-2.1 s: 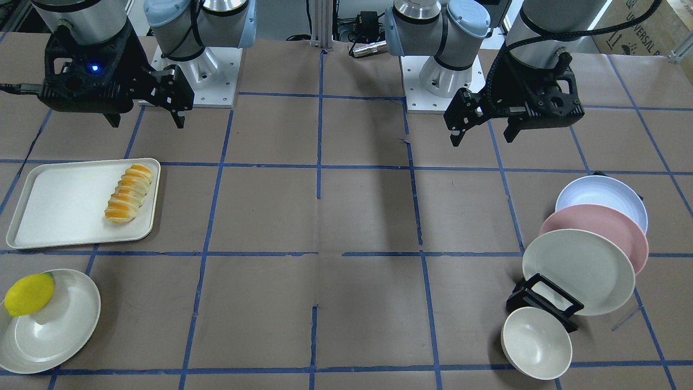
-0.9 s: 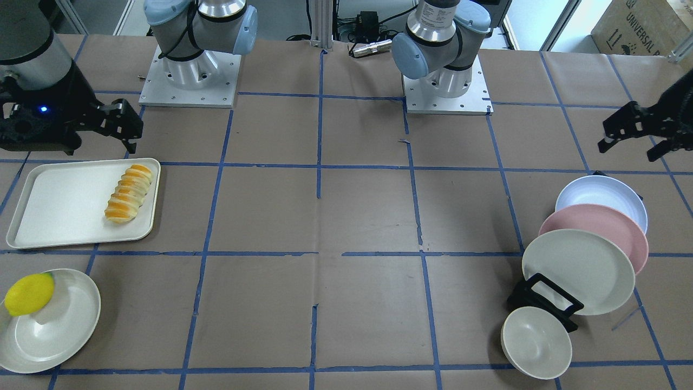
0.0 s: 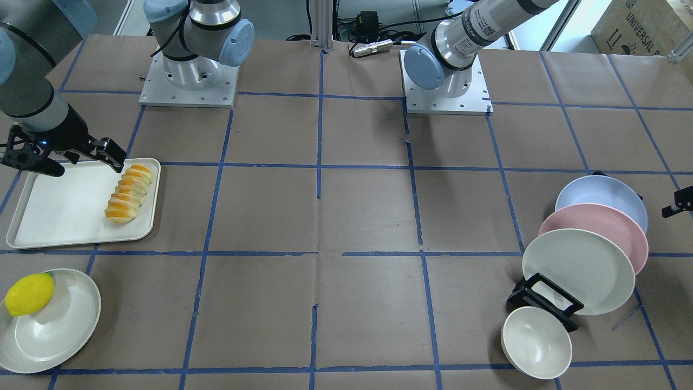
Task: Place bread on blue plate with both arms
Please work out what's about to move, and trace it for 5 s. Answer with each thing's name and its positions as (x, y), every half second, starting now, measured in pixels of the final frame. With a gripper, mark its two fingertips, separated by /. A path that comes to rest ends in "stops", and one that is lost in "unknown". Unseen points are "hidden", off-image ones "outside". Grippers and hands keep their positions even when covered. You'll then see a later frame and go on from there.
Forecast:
striped bread loaf: (129, 193) (129, 193) (129, 193) (128, 193) (126, 194) (120, 191) (112, 180) (104, 170) (132, 172) (187, 182) (242, 193)
blue plate: (601, 209) (602, 209) (604, 208) (618, 191) (631, 156) (587, 135) (485, 166) (382, 196) (333, 217) (325, 231) (316, 244)
robot's left gripper: outside/(667, 214) (659, 253)/(631, 235) (639, 252)/(627, 244) (647, 240)/(645, 239) (680, 178)/(678, 177) (653, 150)/(651, 149) (530, 177)/(528, 177) (431, 212)/(429, 212) (362, 225)/(355, 225) (386, 232)/(351, 230) (488, 222)/(447, 214)
robot's right gripper: (120, 170)/(78, 161) (136, 180)/(99, 172) (139, 193)/(102, 184) (145, 192)/(111, 185) (140, 205)/(108, 199) (130, 207)/(114, 204) (120, 201)/(110, 199) (111, 182)/(101, 181) (103, 180)/(91, 180) (161, 192)/(153, 193) (242, 202)/(234, 203)

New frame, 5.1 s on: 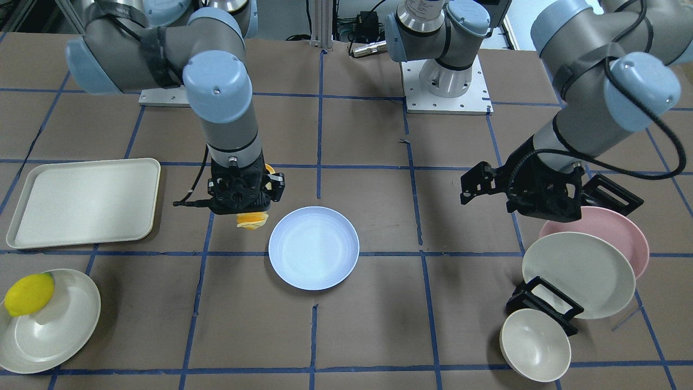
striped bread loaf: (258, 196) (279, 207) (300, 219) (308, 225) (310, 230) stops
robot's left gripper: (504, 208)/(462, 201) (522, 160)/(477, 153) (529, 129)/(483, 124) (520, 127)/(476, 123) (511, 123)/(468, 125) (509, 123)/(466, 125) (503, 124)/(460, 124) (497, 135)/(454, 133) (502, 133)/(458, 131) stops
robot's right gripper: (258, 208)/(251, 208) (297, 222)/(290, 224) (305, 229)/(299, 231) (314, 236)/(307, 239) (324, 233)/(304, 241) (338, 231)/(301, 245) (315, 231)/(269, 244) (235, 228)/(174, 233) (167, 199)/(101, 201) (182, 130)/(125, 130) (192, 113)/(137, 112)

